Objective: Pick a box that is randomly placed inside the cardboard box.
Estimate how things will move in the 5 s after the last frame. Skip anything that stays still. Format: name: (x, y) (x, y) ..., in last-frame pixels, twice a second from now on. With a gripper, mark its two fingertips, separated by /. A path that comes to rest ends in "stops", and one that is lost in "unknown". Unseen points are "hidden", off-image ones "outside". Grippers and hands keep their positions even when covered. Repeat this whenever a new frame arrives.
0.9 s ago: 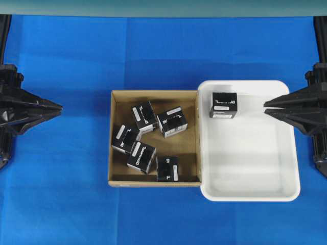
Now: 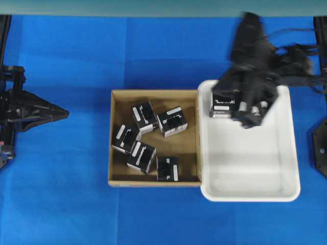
small black box with white label: (145, 117) (145, 117) (145, 117) (145, 117) (145, 117) (145, 117) (147, 118) (145, 117) (158, 106) (198, 81) (242, 79)
robot's left gripper: (59, 107)/(59, 108) (60, 109)/(60, 109) (59, 113)/(59, 113) (58, 115)/(58, 115) (59, 116)/(59, 116) stops
robot's right gripper: (214, 92)/(214, 92) (172, 90)/(172, 90) (145, 97)/(145, 97) (140, 107)/(138, 101) (142, 126)/(127, 95) (146, 131)/(132, 101) (151, 133)/(137, 104) (147, 134)/(135, 109) (150, 124)/(141, 99) (189, 91)/(183, 62) (247, 99)/(243, 71)

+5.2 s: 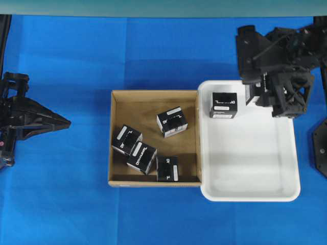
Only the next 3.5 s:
small black box with white label: (260, 90) (260, 109) (253, 108) (251, 106) (250, 106) (250, 107) (250, 105) (250, 103)
robot's right gripper: (257, 104)/(254, 76) (256, 121)/(254, 97) (248, 118)/(248, 96) (246, 121)/(246, 90) (241, 109)/(243, 76) (241, 92)/(248, 56) (235, 99)/(241, 61) (233, 115)/(237, 75)

